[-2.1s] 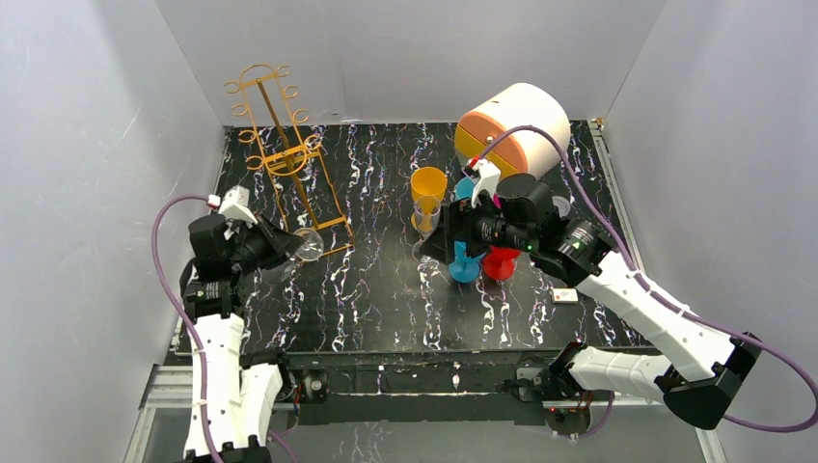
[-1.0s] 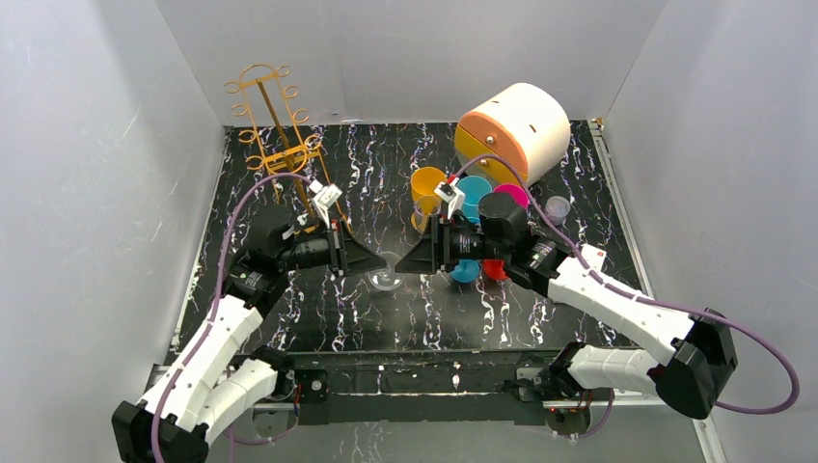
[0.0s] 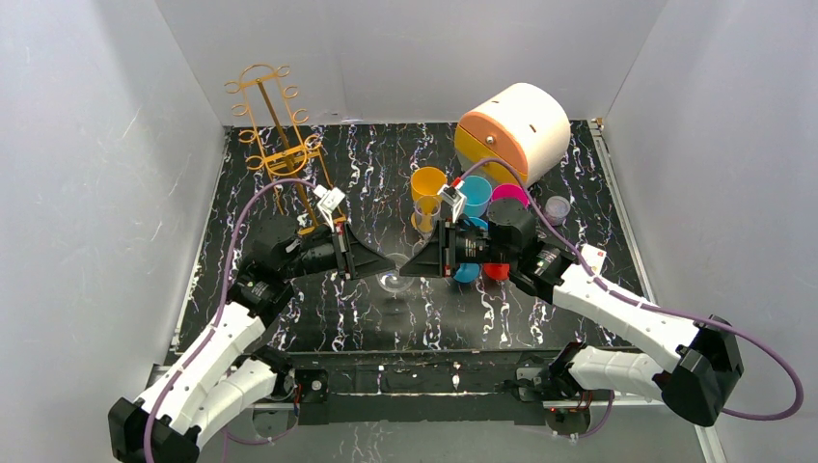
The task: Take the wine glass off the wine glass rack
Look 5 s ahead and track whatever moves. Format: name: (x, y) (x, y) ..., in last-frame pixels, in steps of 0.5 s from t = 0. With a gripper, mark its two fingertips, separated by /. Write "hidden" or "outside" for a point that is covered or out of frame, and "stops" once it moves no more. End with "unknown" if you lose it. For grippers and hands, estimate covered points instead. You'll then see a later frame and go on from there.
clear wine glass: (396, 275) (396, 274) (396, 270) (397, 271) (397, 269) (397, 266) (399, 263) (405, 262) (411, 266) (416, 276) (419, 281)
robot's left gripper: (395, 263)/(396, 263) (395, 263)/(396, 263) (389, 275)/(393, 277) (393, 271)/(394, 271) (397, 275)/(397, 275) (390, 282)/(390, 282) (385, 299)/(385, 300) (380, 314)/(379, 316) (380, 319)/(380, 321) stops
robot's right gripper: (399, 270)/(401, 269) (400, 271)/(400, 271) (402, 263)/(402, 263) (401, 267)/(401, 267) (402, 271)/(402, 271) (401, 264)/(410, 259) (418, 227)/(439, 222) (430, 222)/(443, 219) (431, 230)/(435, 228) (443, 242)/(441, 241) (446, 252)/(445, 252)

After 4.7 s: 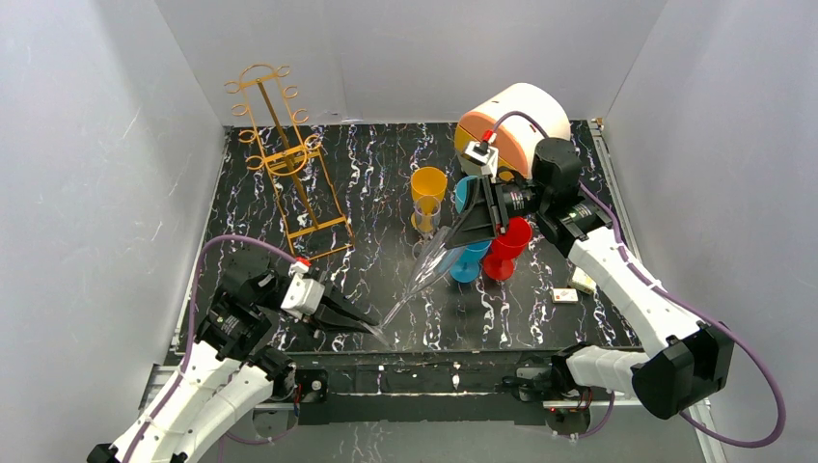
clear wine glass: (418, 280) (419, 282) (420, 284) (419, 286) (420, 287) (421, 288) (420, 284) (417, 281) (425, 270) (430, 263) (431, 262)
robot's left gripper: (379, 324)/(378, 326) (381, 323)/(380, 326) (380, 322)/(380, 325) (379, 324)/(378, 326) (380, 318)/(378, 328) (374, 292)/(375, 331) (368, 280)/(372, 324) (348, 250)/(376, 275) (334, 249)/(367, 262) (326, 256)/(360, 268) (326, 256)/(360, 267)
robot's right gripper: (444, 244)/(442, 243) (446, 252)/(445, 252) (447, 254)/(446, 253) (445, 255)/(442, 253) (445, 258)/(445, 258) (442, 260)/(442, 260) (440, 256)/(440, 256) (422, 270)/(422, 270) (426, 262)/(426, 262) (420, 257)/(420, 257) (420, 257)/(420, 257)

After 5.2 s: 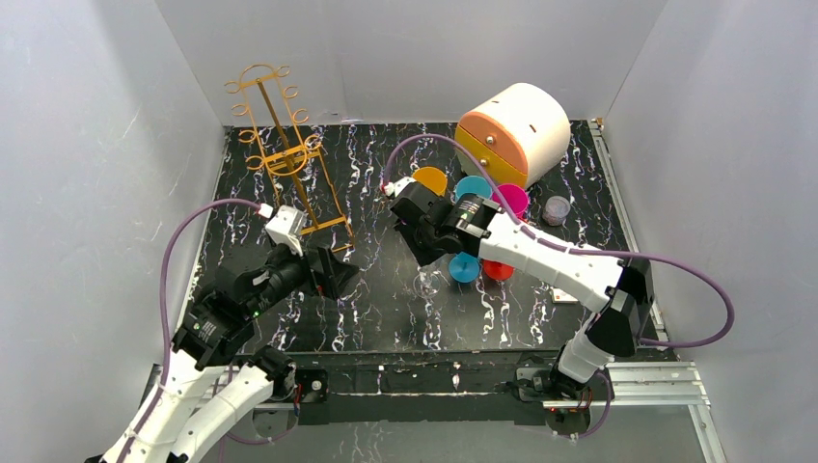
robot's left gripper: (324, 254)/(358, 265) (328, 254)/(361, 266) (328, 255)/(362, 266) (319, 254)/(355, 264) (306, 256)/(345, 259) (281, 257)/(323, 248) (279, 274)/(316, 256) (248, 269)/(286, 249) (219, 253)/(256, 228) (203, 222)/(247, 201) (189, 178)/(237, 158)
robot's right gripper: (418, 257)/(423, 254) (421, 257)/(429, 252) (421, 253)/(426, 249) (421, 254)/(430, 248) (407, 244)/(431, 229) (412, 216)/(448, 202) (472, 184)/(512, 178) (484, 187)/(524, 178) (501, 181)/(540, 177) (518, 170)/(559, 170) (521, 162)/(562, 164)

